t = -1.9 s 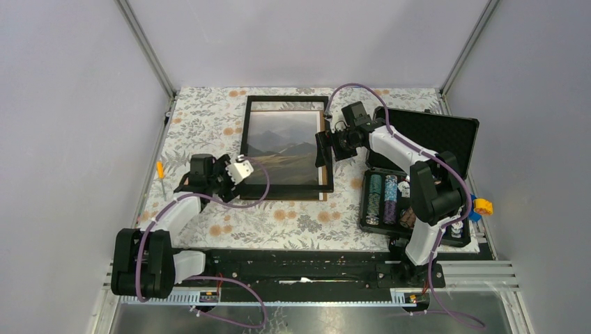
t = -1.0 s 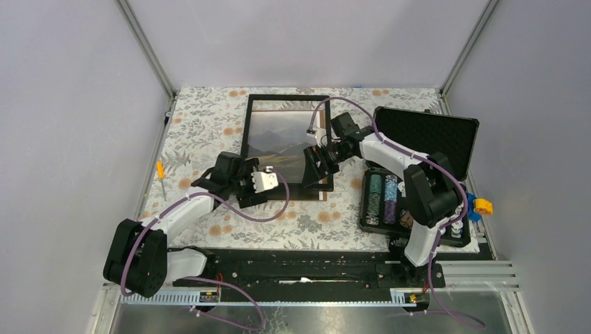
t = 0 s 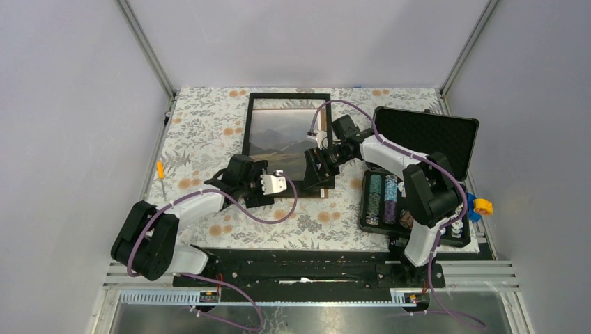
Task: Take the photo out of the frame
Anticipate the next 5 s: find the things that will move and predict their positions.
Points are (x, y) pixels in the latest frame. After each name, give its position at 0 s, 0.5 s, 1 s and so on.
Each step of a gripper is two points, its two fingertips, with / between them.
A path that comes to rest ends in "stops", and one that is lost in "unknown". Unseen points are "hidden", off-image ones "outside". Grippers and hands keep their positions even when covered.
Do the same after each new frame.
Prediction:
robot's left gripper: (257, 172)/(262, 197) (259, 168)/(265, 191) (262, 166)/(267, 190) (263, 166)/(268, 189) (264, 163)/(269, 187) (264, 163)/(269, 187) (264, 163)/(269, 187) (263, 160)/(271, 182) (261, 155)/(271, 176) (237, 161)/(253, 170) (240, 190)/(244, 187)
robot's right gripper: (303, 187)/(315, 182) (303, 187)/(315, 182) (303, 187)/(315, 182) (303, 187)/(315, 182) (307, 194)/(320, 187) (313, 193)/(328, 183) stops

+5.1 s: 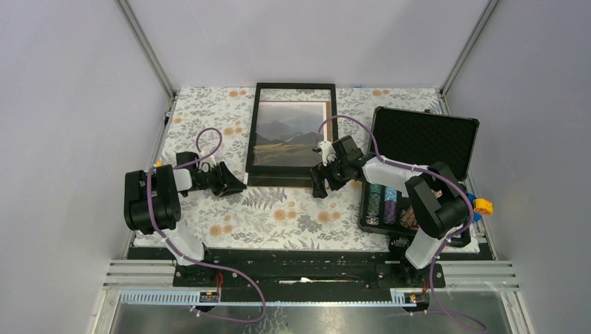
robot's left gripper: (242, 189)/(246, 186) (245, 185)/(248, 182) (246, 183)/(248, 180) (244, 176)/(247, 173) (240, 182)/(245, 177) (245, 176)/(250, 171) (246, 179)/(250, 176) (246, 180)/(248, 179) (247, 179)/(249, 178) (247, 186)/(251, 183) (249, 185)/(249, 185)

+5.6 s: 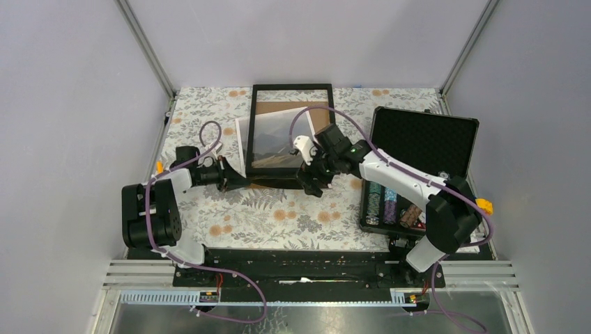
mountain landscape photo: (278, 149) (276, 151) (273, 153) (273, 159) (280, 172) (283, 154) (289, 113) (295, 81) (305, 95) (294, 117) (293, 128)
robot's left gripper: (251, 182)/(251, 182) (249, 177)/(249, 177) (246, 174)/(246, 174) (235, 173)/(239, 165) (217, 170)/(230, 162) (212, 169)/(227, 161) stops
robot's right gripper: (306, 193)/(316, 172) (294, 202)/(298, 177) (290, 194)/(292, 178) (295, 187)/(295, 187) (312, 186)/(312, 186) (326, 136)/(326, 136) (321, 91)/(321, 91) (319, 35)/(319, 35) (315, 102)/(315, 102) (303, 146)/(303, 146) (300, 154)/(300, 153)

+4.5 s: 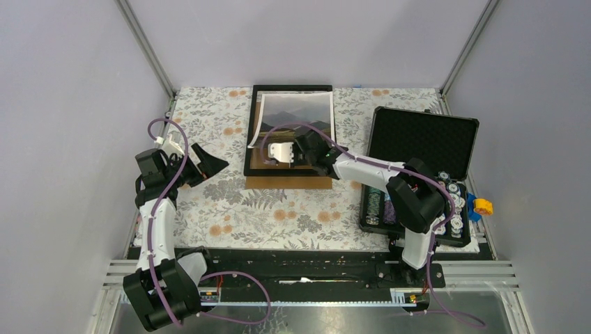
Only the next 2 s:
mountain landscape photo: (293, 118) (293, 128) (293, 135) stops
robot's left gripper: (212, 171)/(227, 162) (212, 171)/(227, 162) (210, 172)/(226, 163) (198, 149)/(216, 142) (210, 127)/(234, 131)
robot's right gripper: (302, 148)/(302, 148) (300, 157)/(300, 153) (299, 182)/(299, 157) (289, 157)/(296, 129) (362, 133)/(385, 121)

